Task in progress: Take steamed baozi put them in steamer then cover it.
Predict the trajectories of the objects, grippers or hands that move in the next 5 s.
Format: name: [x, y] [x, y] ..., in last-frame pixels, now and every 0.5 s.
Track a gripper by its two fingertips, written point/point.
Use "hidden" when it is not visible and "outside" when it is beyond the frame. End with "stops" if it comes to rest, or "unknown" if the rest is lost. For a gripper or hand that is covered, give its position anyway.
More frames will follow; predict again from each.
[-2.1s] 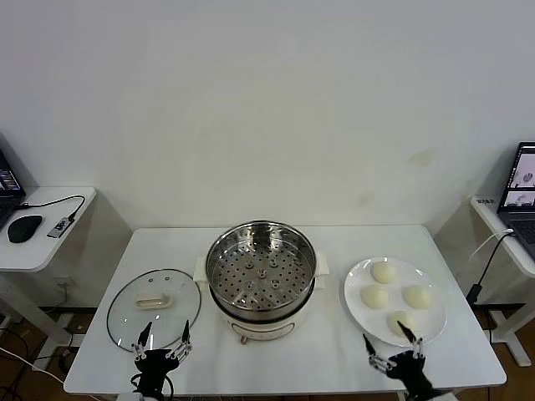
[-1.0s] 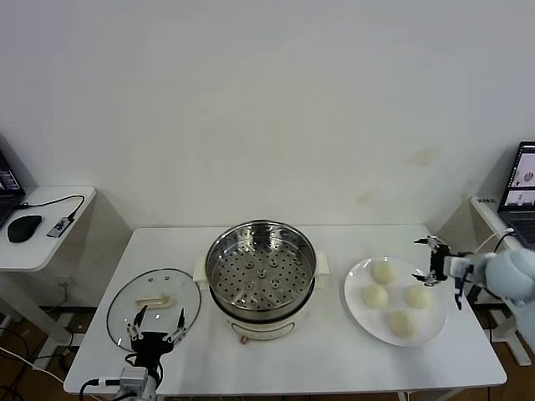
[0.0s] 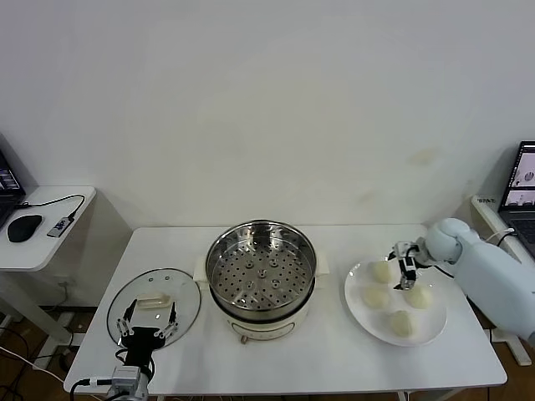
white baozi: [384, 272] [383, 272] [383, 272] [388, 261] [360, 227] [289, 216] [266, 235] [260, 242] stops
robot's left gripper: [138, 298]/[175, 301] [137, 296]/[175, 300] [136, 294]/[174, 298] [142, 298]/[180, 301] [142, 300]/[179, 301] [138, 299]/[176, 300] [138, 296]/[175, 297] [138, 294]/[175, 295] [136, 292]/[174, 293] [136, 288]/[174, 290] [135, 287]/[173, 289]
robot's right gripper: [386, 261]/[390, 287] [384, 262]/[388, 284] [386, 266]/[388, 281] [390, 239]/[393, 256] [331, 204]/[337, 223] [267, 220]/[281, 234] [255, 235]/[272, 244] [249, 240]/[268, 247] [244, 219]/[271, 234] [311, 204]/[329, 232] [367, 245]/[378, 277]

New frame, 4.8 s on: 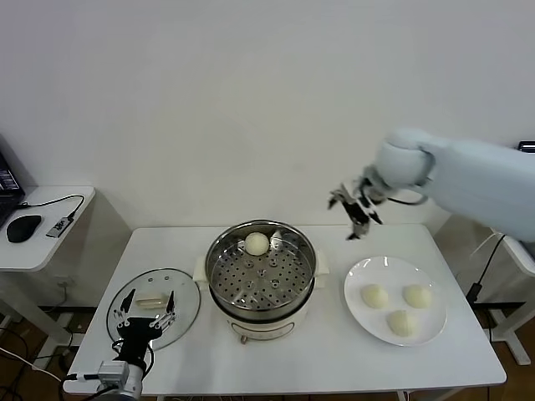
white baozi: [374, 296] [374, 296] [374, 296] [375, 295] [376, 294] [374, 274] [338, 232] [274, 227] [243, 253] [235, 264] [234, 266]
robot's left gripper: [136, 287]/[174, 289] [134, 287]/[172, 288] [131, 287]/[169, 289] [129, 288]/[168, 290] [130, 288]/[168, 290] [130, 285]/[169, 287] [130, 283]/[168, 285] [123, 282]/[162, 283] [120, 284]/[159, 284] [120, 282]/[160, 283] [121, 278]/[162, 280]
robot's right gripper: [353, 228]/[365, 259] [378, 263]/[387, 294] [379, 277]/[387, 306] [374, 284]/[380, 311] [373, 285]/[377, 306] [372, 259]/[376, 279] [321, 207]/[324, 228] [257, 227]/[260, 249] [237, 252]/[239, 274] [233, 257]/[234, 281] [252, 236]/[259, 267]

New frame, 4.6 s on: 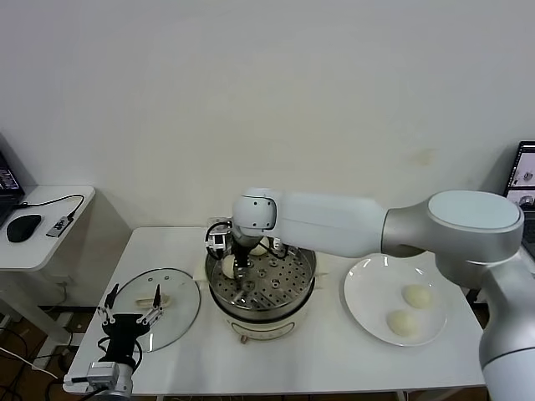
white baozi: [402, 322] [402, 322] [402, 322] [402, 322] [402, 322] [402, 322] [401, 312] [390, 266] [330, 239] [264, 263] [259, 284]
robot's right gripper: [233, 254]/[235, 282] [265, 233]/[274, 263] [353, 251]/[368, 283] [397, 286]/[410, 318] [403, 306]/[415, 337] [399, 311]/[407, 337] [402, 299]/[408, 321] [380, 238]/[385, 261] [295, 228]/[306, 251] [250, 263]/[270, 280] [248, 284]/[271, 295]

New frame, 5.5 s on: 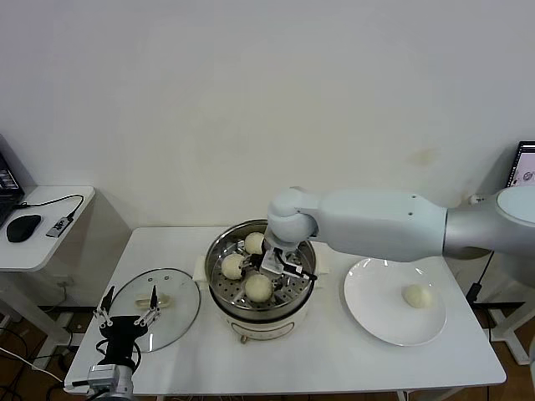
white baozi: [417, 296] [417, 296] [417, 296] [417, 296] [417, 296] [417, 296] [415, 295] [385, 275] [349, 249] [312, 233] [284, 250]
robot's left gripper: [115, 284]/[156, 284] [117, 280]/[158, 280] [118, 279]/[159, 280] [120, 280]/[160, 282] [120, 283]/[160, 284] [119, 282]/[160, 283] [119, 282]/[160, 283] [122, 280]/[162, 282] [127, 284]/[167, 286] [125, 285]/[165, 287] [122, 282]/[163, 284]
robot's right gripper: [242, 278]/[273, 291] [269, 239]/[295, 263] [357, 231]/[370, 262] [411, 267]/[419, 297] [425, 281]/[431, 310] [418, 280]/[422, 309] [415, 286]/[418, 307] [414, 275]/[416, 293] [365, 223]/[367, 243] [300, 227]/[301, 248] [283, 245]/[284, 265]

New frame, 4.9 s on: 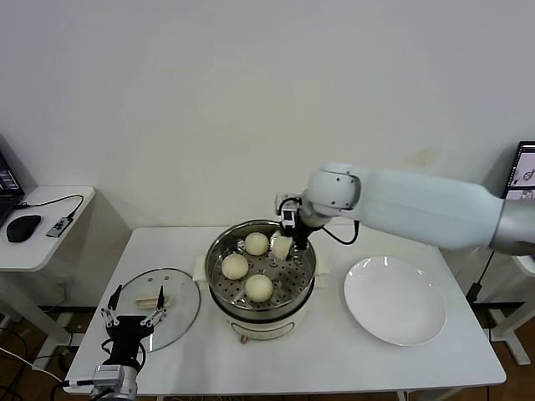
white baozi: [284, 247] [282, 259] stops
robot's left gripper: [123, 283]/[163, 284] [121, 282]/[162, 283] [121, 281]/[162, 282] [122, 281]/[162, 282] [121, 285]/[161, 287] [112, 287]/[146, 300] [129, 290]/[142, 310] [141, 280]/[149, 300] [150, 270]/[156, 290] [154, 273]/[156, 281] [151, 279]/[152, 281]
robot's right gripper: [284, 243]/[285, 263] [282, 253]/[282, 273] [281, 238]/[280, 268] [293, 220]/[286, 252] [311, 202]/[288, 229] [413, 241]/[378, 253] [500, 268]/[455, 269] [531, 286]/[481, 283] [533, 294]/[483, 290] [522, 299]/[475, 296] [513, 300]/[466, 298]

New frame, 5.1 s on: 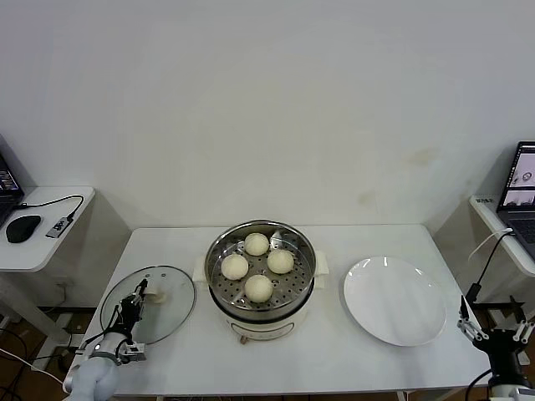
glass lid with cream handle: [148, 305] [129, 295] [115, 268] [167, 261] [216, 255] [251, 256] [261, 262] stops
robot's left gripper: [149, 278]/[150, 280] [128, 265]/[129, 267] [110, 234]/[111, 236] [166, 226]/[167, 228] [214, 221]/[215, 223] [254, 224]/[254, 227] [262, 229]/[262, 231] [261, 230]/[261, 232] [263, 232]/[263, 236] [252, 227]/[256, 246] [225, 247]/[245, 271]
robot's right gripper: [511, 299]/[464, 297] [495, 293]/[450, 293] [485, 294]/[441, 295] [479, 295]/[436, 296] [463, 293]/[422, 294] [459, 293]/[419, 295] [459, 294]/[419, 296] [458, 295]/[418, 297] [457, 295]/[418, 297] [457, 295]/[417, 297] [449, 296]/[410, 299]

